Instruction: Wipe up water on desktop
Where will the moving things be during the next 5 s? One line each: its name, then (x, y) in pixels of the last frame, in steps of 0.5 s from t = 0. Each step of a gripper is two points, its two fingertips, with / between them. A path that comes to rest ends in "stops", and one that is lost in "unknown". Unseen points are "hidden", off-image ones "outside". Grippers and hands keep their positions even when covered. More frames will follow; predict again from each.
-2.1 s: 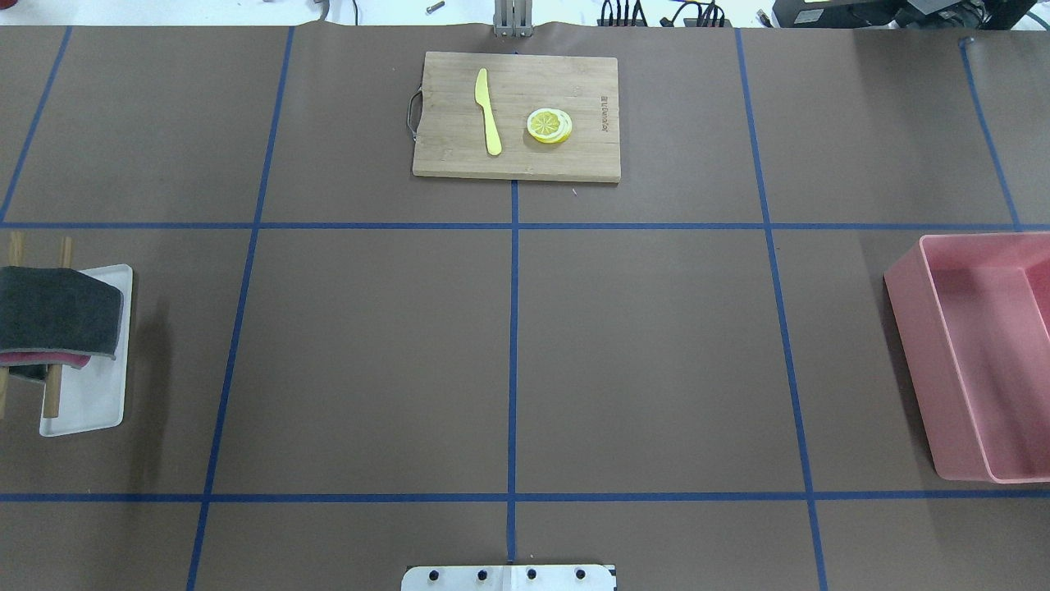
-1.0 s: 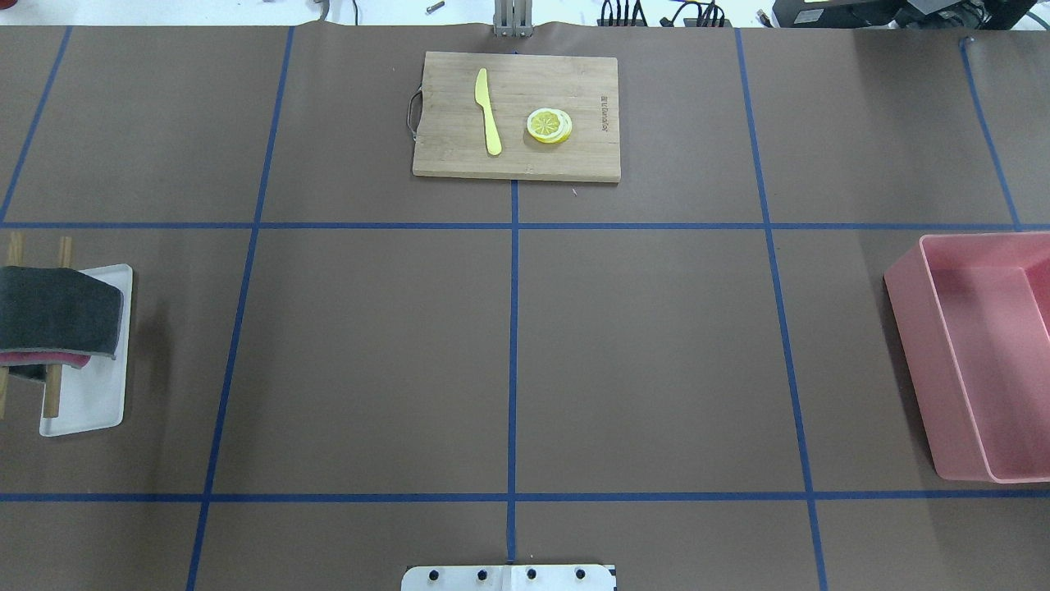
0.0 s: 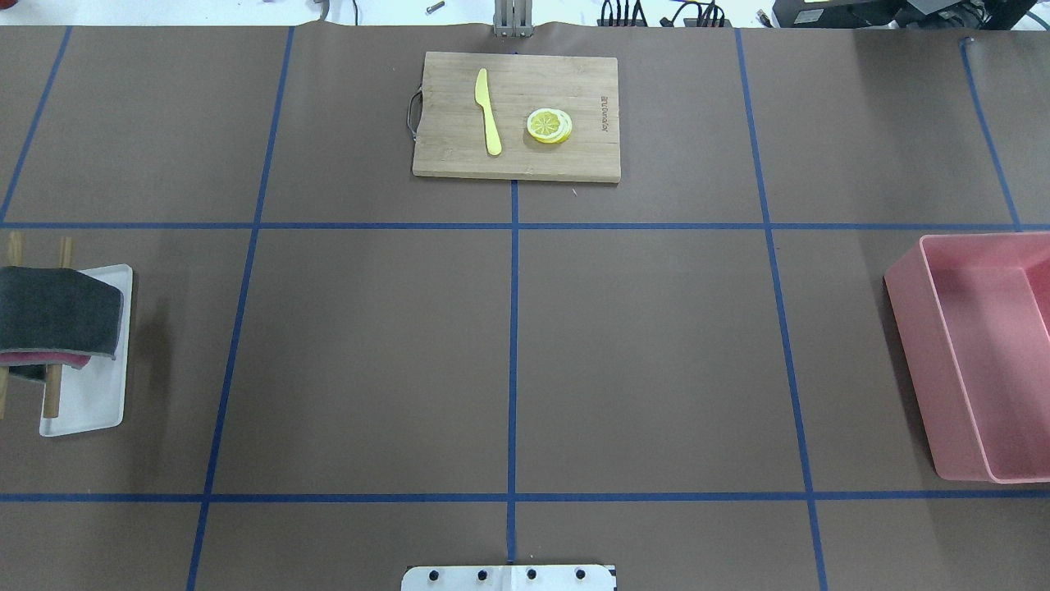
robot's left gripper: outside outside/(16, 304) outside/(22, 307) outside/(10, 315) (0, 315)/(14, 313) outside/(12, 316) outside/(12, 317) outside/(13, 317) stops
robot's right gripper: outside outside (1044, 225)/outside (1043, 226)/outside (1042, 223)/outside stops

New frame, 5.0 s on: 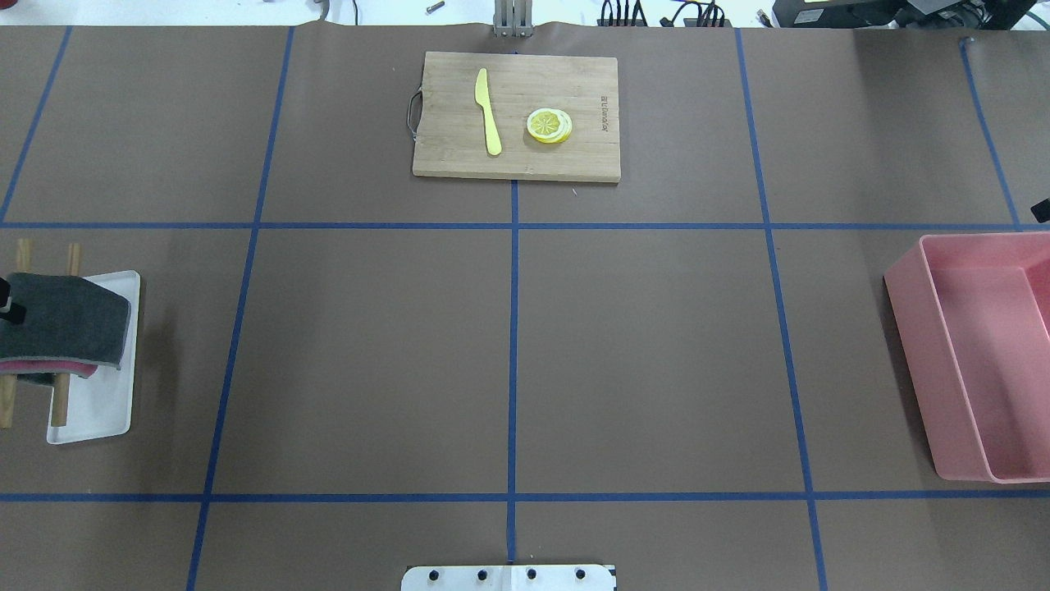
grey and pink cloth: (59, 327) (59, 327) (60, 326) (63, 318) (69, 302) (259, 216) (404, 196) (482, 203) (516, 209) (527, 212) (527, 214)
robot's left gripper: outside/(19, 318) outside/(23, 316) (1, 322)/(19, 318) (11, 321)/(15, 321) (46, 285)/(49, 284) (226, 183)/(228, 182) (387, 165)/(389, 163) (479, 166)/(482, 164) (514, 173)/(516, 171) stops
robot's right gripper: (1038, 216)/outside (1038, 217)/outside (1038, 216)/outside (1038, 216)/outside (1013, 189)/outside (872, 139)/(932, 128) (700, 163)/(769, 153) (580, 186)/(651, 187) (524, 195)/(596, 193) (508, 192)/(579, 177) (501, 213)/(570, 195)

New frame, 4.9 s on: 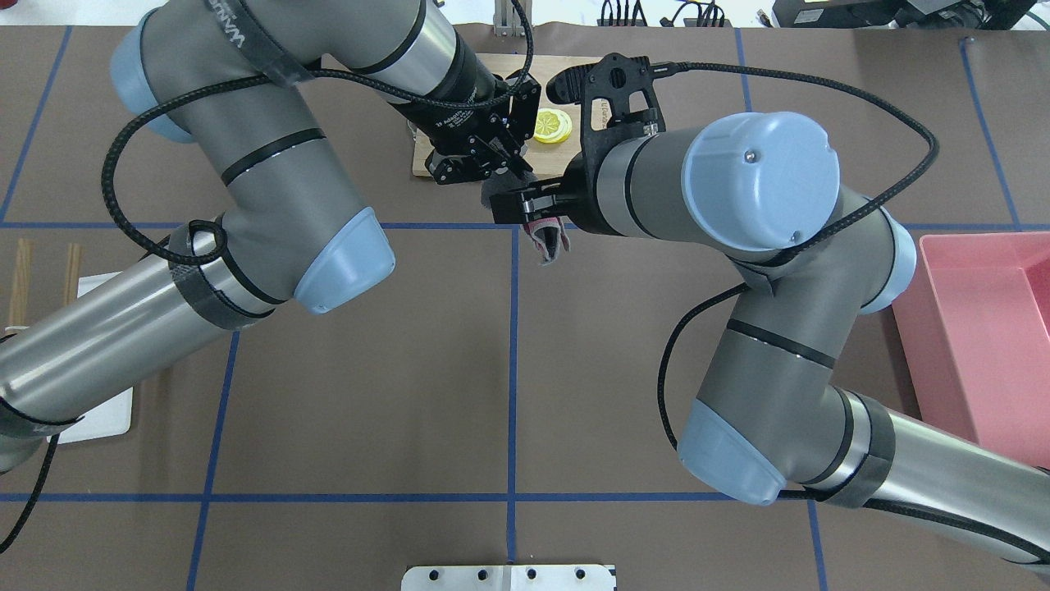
grey and pink cloth: (528, 213) (525, 215) (542, 258) (561, 308) (581, 358) (667, 400) (794, 381) (689, 413) (576, 424) (727, 395) (745, 401)
robot's left gripper: (520, 171)/(523, 168) (523, 174)/(525, 172) (523, 178)/(526, 175) (469, 148)/(500, 116) (287, 119)/(343, 69) (174, 116)/(237, 85) (36, 104)/(108, 95) outside/(18, 101) outside outside outside
robot's right gripper: (504, 204)/(575, 187) (502, 221)/(551, 208) (526, 218)/(530, 217) (556, 250)/(560, 250) (587, 370)/(591, 370) (683, 406)/(687, 406) (810, 378)/(814, 378) (670, 399)/(674, 399) (559, 405)/(562, 406) (724, 389)/(727, 389) (737, 396)/(741, 396)

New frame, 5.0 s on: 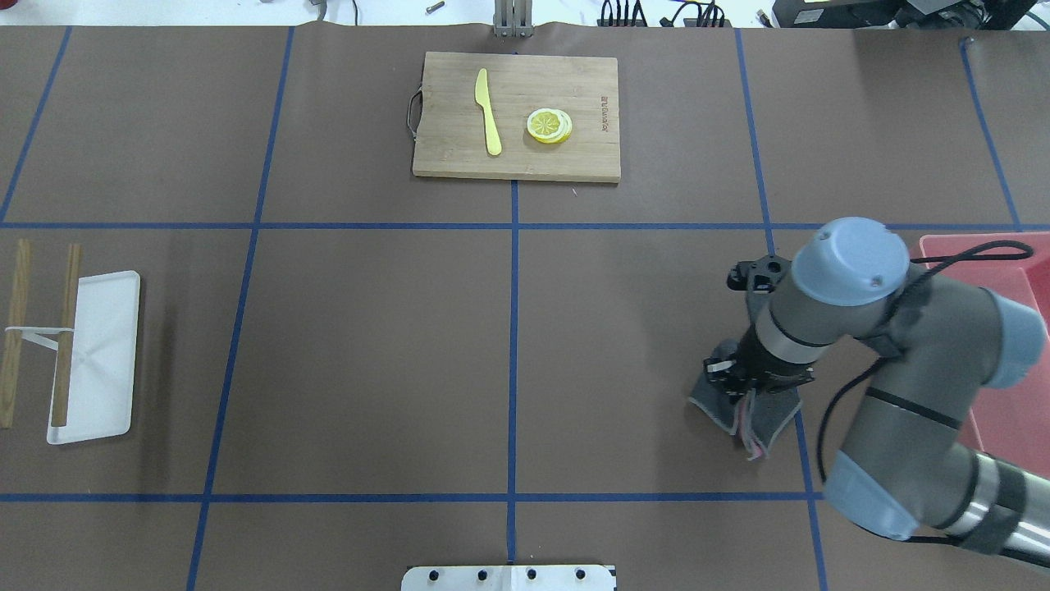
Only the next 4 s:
grey and pink cloth: (745, 401) (607, 401) (678, 389) (837, 364) (996, 339) (1040, 347) (1007, 391) stops
robot's right gripper: (737, 396)/(741, 396) (571, 384)/(575, 385) (687, 386)/(691, 387) (855, 359)/(860, 359) outside outside outside outside outside

